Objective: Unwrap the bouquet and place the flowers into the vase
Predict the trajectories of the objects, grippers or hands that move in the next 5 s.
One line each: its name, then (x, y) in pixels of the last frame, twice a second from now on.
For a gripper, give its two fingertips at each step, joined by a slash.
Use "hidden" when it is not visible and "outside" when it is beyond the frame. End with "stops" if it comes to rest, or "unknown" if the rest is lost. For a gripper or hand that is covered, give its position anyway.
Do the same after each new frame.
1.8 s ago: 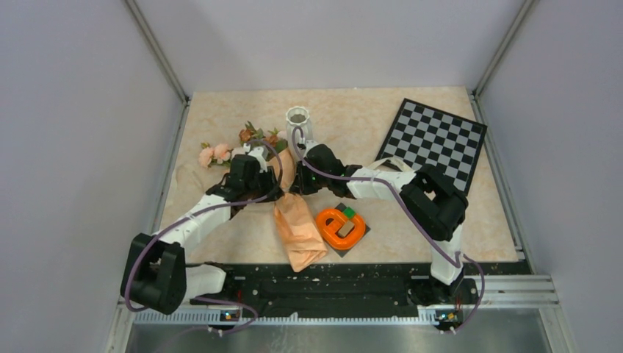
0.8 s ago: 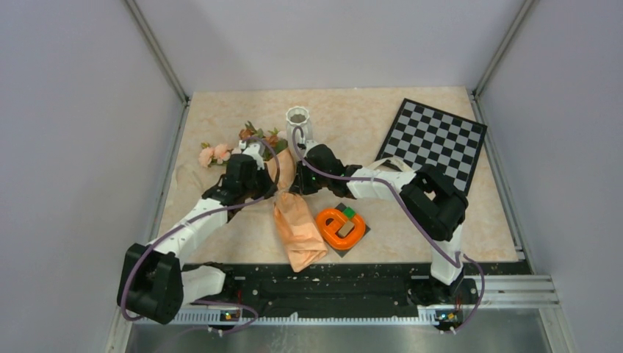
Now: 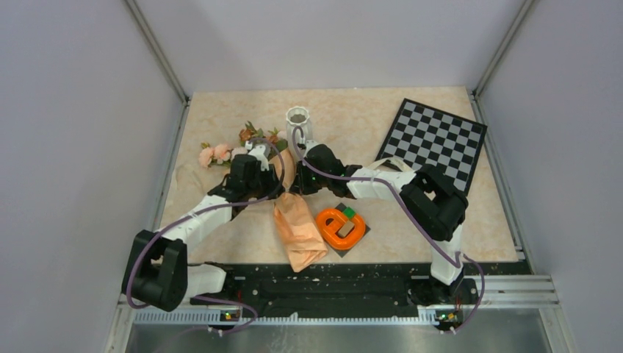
robot's left gripper: (278, 189)/(284, 189) (282, 191)/(282, 191) (275, 189)/(275, 189) (266, 196)/(266, 196) (267, 200)/(275, 198) (266, 200)/(279, 195) (262, 199)/(275, 191) (263, 195)/(273, 189) (268, 193)/(271, 191) (268, 192)/(268, 192) (264, 192)/(264, 192)
robot's right gripper: (291, 190)/(291, 190) (291, 190)/(291, 190) (287, 189)/(287, 189) (295, 192)/(295, 192) (295, 191)/(300, 190) (295, 187)/(303, 181) (283, 195)/(289, 189) (283, 197)/(288, 192) (285, 196)/(289, 193) (293, 192)/(293, 192) (307, 196)/(307, 196)

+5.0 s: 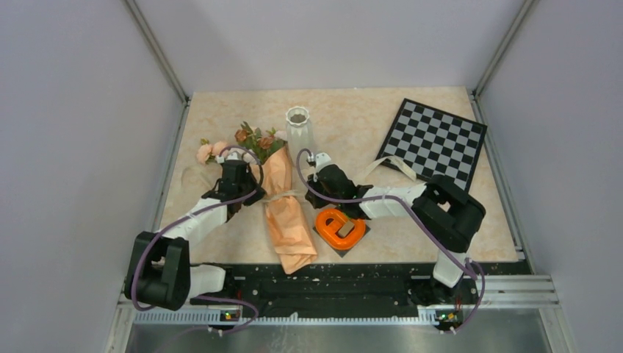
robot's left gripper: (264, 192)/(264, 192) (263, 192)/(263, 192) (264, 192)/(264, 192) (263, 192)/(263, 192) (262, 193)/(262, 193) (245, 188)/(267, 179) (262, 195)/(274, 192) (259, 200)/(269, 196) (258, 197)/(258, 197) (238, 198)/(238, 198) (229, 208)/(246, 193)
robot's right gripper: (306, 196)/(307, 195) (300, 196)/(306, 192) (282, 195)/(288, 189) (287, 195)/(287, 194) (304, 191)/(304, 191) (305, 193)/(305, 193) (302, 191)/(303, 191) (302, 191)/(302, 191) (304, 190)/(304, 190) (315, 192)/(315, 192) (316, 196)/(316, 196)

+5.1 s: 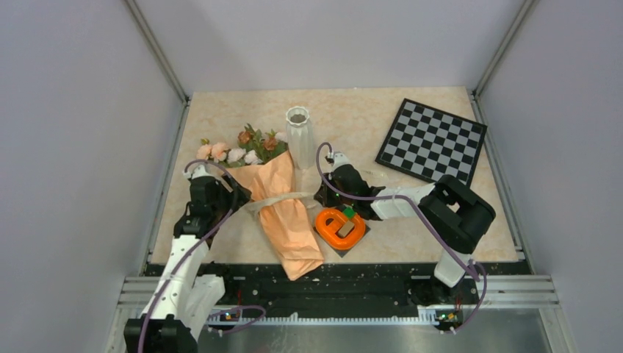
robot's left gripper: (232, 205)/(249, 192) (257, 202)/(272, 197) (258, 199)/(258, 199) (229, 205)/(229, 205) (226, 216)/(226, 216) (227, 216)/(227, 216) (227, 214)/(227, 214) (227, 216)/(227, 216) (224, 210)/(224, 210) stops
robot's right gripper: (315, 196)/(315, 196) (315, 197)/(315, 197) (317, 196)/(317, 196) (325, 195)/(325, 195) (325, 192)/(336, 189) (283, 201)/(293, 189) (276, 200)/(281, 193) (282, 195)/(282, 195) (283, 194)/(285, 191) (272, 200)/(279, 191) (276, 194)/(276, 194)

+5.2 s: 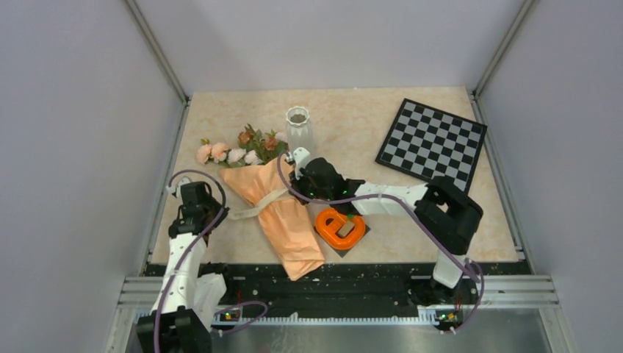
cream ribbon: (274, 199) (287, 194) (287, 198) (287, 199) (284, 199) (280, 199) (277, 200) (277, 198) (288, 197) (295, 196) (339, 189)
robot's left gripper: (224, 211)/(224, 211) (214, 207)/(214, 207) (201, 222)/(208, 212) (213, 214)/(233, 195) (243, 226)/(260, 213) (241, 223)/(259, 208) (243, 220)/(255, 210) (244, 215)/(245, 214) (235, 213)/(236, 212) (209, 205)/(209, 205) (156, 218)/(156, 218)
robot's right gripper: (290, 190)/(290, 190) (354, 173)/(354, 173) (373, 180)/(381, 182) (358, 181)/(374, 180) (311, 196)/(324, 188) (284, 197)/(296, 188) (282, 200)/(292, 193) (294, 194)/(298, 192) (317, 181)/(318, 181) (383, 160)/(384, 160) (399, 163)/(399, 163)

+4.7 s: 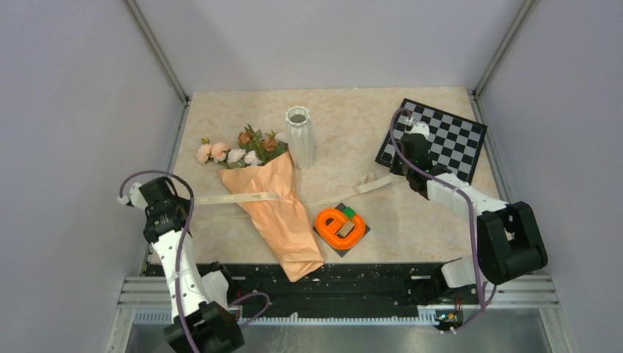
cream ribbon: (292, 196) (372, 184) (379, 186) stops
robot's left gripper: (186, 207)/(186, 207) (143, 217)/(143, 216) (171, 221)/(187, 195) (211, 202)/(227, 183) (219, 202)/(232, 183) (219, 203)/(232, 183) (219, 203)/(232, 183) (219, 203)/(232, 183) (215, 205)/(229, 185) (228, 207)/(238, 191) (239, 208)/(246, 195)
robot's right gripper: (394, 162)/(394, 162) (401, 163)/(402, 163) (385, 161)/(406, 164) (361, 168)/(378, 168) (293, 227)/(308, 212) (271, 251)/(285, 232) (277, 247)/(289, 229) (276, 246)/(281, 238) (279, 229)/(279, 229) (304, 218)/(304, 218) (309, 217)/(310, 217)

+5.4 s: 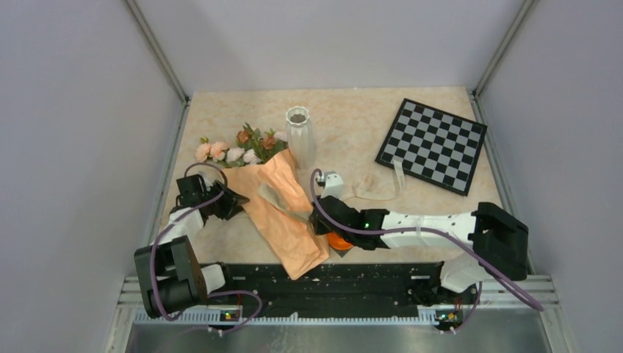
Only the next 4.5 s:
peach wrapping paper: (279, 211) (283, 215) (296, 209) stops
robot's right gripper: (311, 217)/(311, 217) (329, 221)/(329, 221) (336, 211)/(354, 209) (290, 201)/(299, 197) (297, 202)/(304, 199) (327, 182)/(334, 181) (354, 176)/(364, 175) (360, 174)/(376, 173) (359, 202)/(371, 203) (358, 200)/(358, 200)

